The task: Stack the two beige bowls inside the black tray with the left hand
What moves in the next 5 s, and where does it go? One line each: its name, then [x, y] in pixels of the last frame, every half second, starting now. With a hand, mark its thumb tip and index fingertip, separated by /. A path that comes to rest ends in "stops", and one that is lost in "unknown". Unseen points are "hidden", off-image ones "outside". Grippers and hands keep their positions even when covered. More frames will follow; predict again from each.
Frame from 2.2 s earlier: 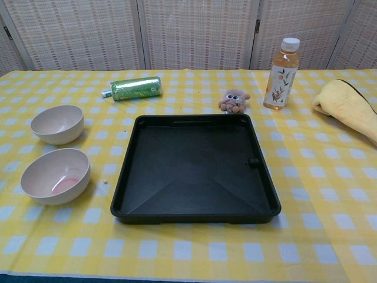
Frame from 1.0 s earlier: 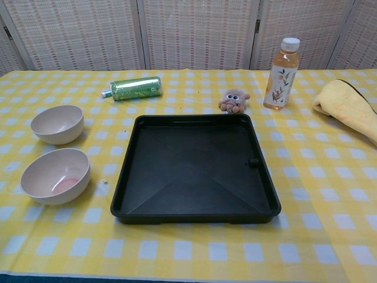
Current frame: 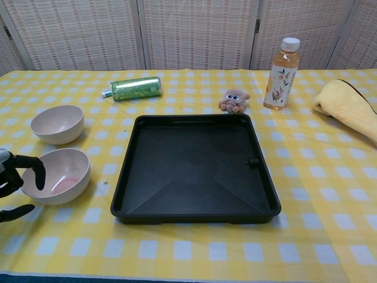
beige bowl with pink stain: [56, 176] [59, 170] [62, 160] [62, 140] [126, 138] [183, 148] [193, 146] [199, 152] stops
left hand: [33, 206]/[41, 188] [43, 200]/[40, 193] [45, 192]/[42, 186] [47, 172]/[42, 166] [108, 170]/[106, 162] [170, 176]/[169, 170] [182, 171]/[185, 157] [183, 163]/[207, 109] [114, 142]/[135, 104] [66, 136]/[79, 118] [63, 138]/[76, 120]

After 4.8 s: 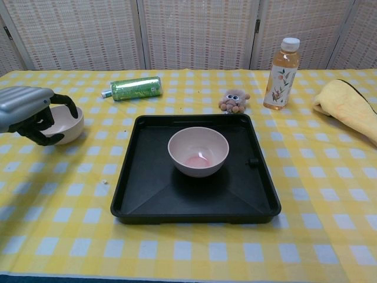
plain beige bowl: [58, 124] [56, 124] [57, 124] [57, 124] [67, 124] [82, 117] [134, 121] [176, 121] [197, 125] [197, 134] [196, 140]
left hand: [63, 136]/[76, 117] [63, 141]/[75, 126] [60, 136]/[72, 119] [54, 138]/[59, 129] [56, 135]/[56, 129] [65, 127]/[65, 120] [111, 136]/[112, 129] [156, 138]/[157, 131] [179, 143]/[179, 137] [179, 151]/[180, 145] [177, 157]/[181, 147]

